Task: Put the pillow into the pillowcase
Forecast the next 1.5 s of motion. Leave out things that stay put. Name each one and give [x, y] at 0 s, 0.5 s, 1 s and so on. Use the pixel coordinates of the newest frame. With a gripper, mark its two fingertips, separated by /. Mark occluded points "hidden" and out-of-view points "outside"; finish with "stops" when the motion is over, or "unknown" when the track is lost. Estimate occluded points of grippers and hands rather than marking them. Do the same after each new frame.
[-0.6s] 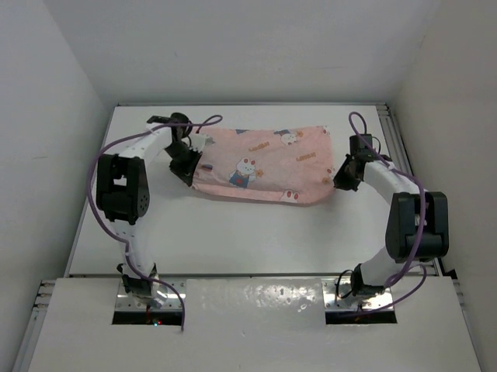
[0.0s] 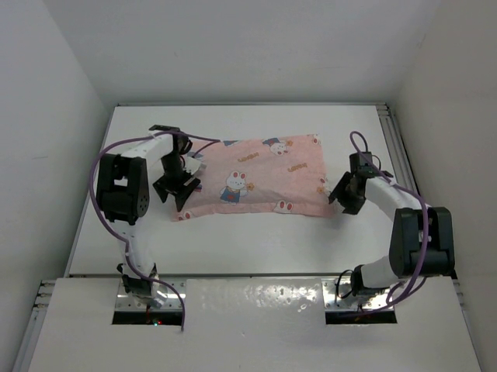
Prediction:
robot's left gripper: [165, 203]/[180, 211] [149, 157]/[170, 166] [105, 126]/[132, 121] [108, 127]/[134, 122]
robot's right gripper: [331, 203]/[344, 211] [341, 173]/[367, 186] [366, 146]/[396, 158] [365, 147]/[395, 159]

